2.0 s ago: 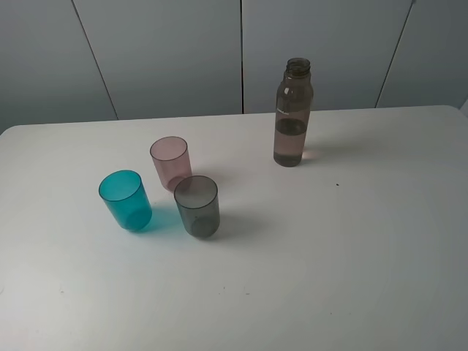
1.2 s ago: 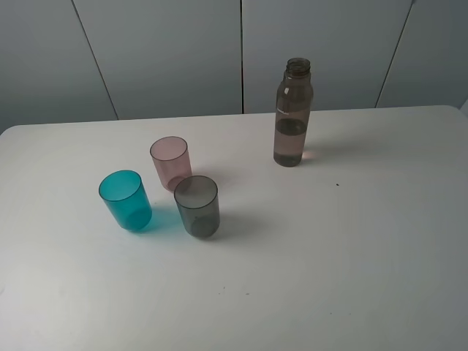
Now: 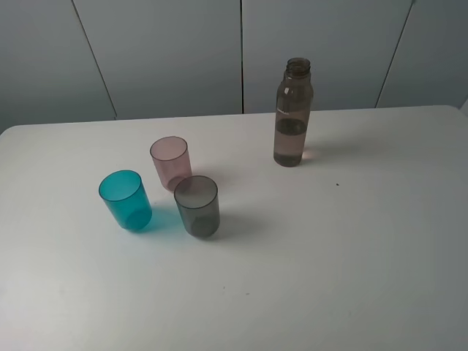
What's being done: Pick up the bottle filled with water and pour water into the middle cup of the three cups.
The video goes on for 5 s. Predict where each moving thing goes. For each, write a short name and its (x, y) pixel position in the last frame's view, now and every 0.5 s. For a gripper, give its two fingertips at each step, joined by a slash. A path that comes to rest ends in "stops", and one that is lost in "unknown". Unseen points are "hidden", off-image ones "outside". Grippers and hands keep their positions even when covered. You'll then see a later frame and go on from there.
black robot gripper: outside outside (343, 102)/(346, 95) (317, 118)/(333, 111) (292, 134)/(320, 127) (272, 144)/(310, 138) (271, 134)/(310, 129) (270, 127)/(310, 123) (265, 120)/(307, 115) stops

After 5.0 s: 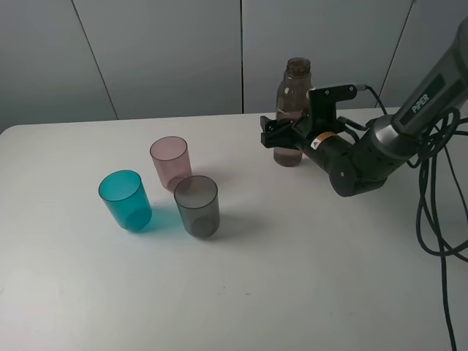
translucent brown water bottle: (292, 115) (292, 115) (291, 115) (289, 114) (275, 110) (247, 104) (230, 99) (222, 101) (223, 104) (223, 107) (225, 112)
black robot gripper: (262, 118)/(305, 113) (260, 119)/(304, 112) (263, 119)/(302, 113) (266, 118)/(299, 113) (253, 117)/(286, 109) (229, 115)/(258, 101) (216, 115)/(239, 92) (214, 119)/(228, 89) (220, 123)/(226, 90) (221, 125)/(225, 92) (225, 129)/(223, 98)

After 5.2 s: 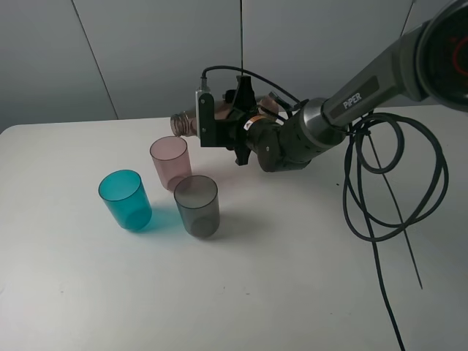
translucent brown water bottle: (226, 115) (225, 112) (226, 109) (226, 106) (225, 104) (220, 97) (217, 91) (214, 85) (209, 83) (208, 86) (220, 95)
black robot gripper: (227, 131)/(222, 100) (229, 128)/(219, 98) (230, 126)/(218, 96) (231, 123)/(218, 94) (230, 120)/(215, 92) (227, 114)/(208, 87) (224, 107)/(203, 82) (223, 100)/(199, 77) (219, 98)/(195, 75) (215, 102)/(198, 74) (218, 111)/(217, 81)

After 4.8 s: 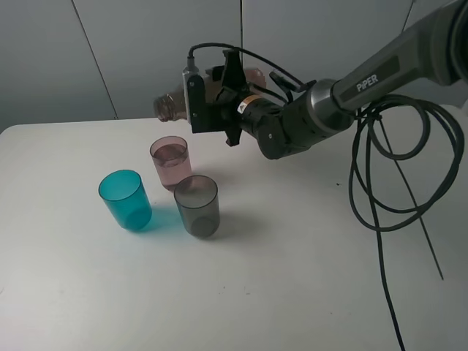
translucent brown water bottle: (212, 94) (238, 98) (265, 103) (286, 108) (285, 113) (285, 117) (284, 121) stops
black robot gripper: (213, 110)/(207, 78) (230, 113)/(238, 88) (247, 115)/(268, 99) (261, 120)/(293, 112) (266, 137)/(295, 130) (271, 154)/(297, 149) (286, 174)/(290, 167) (358, 99)/(359, 93) outside outside outside

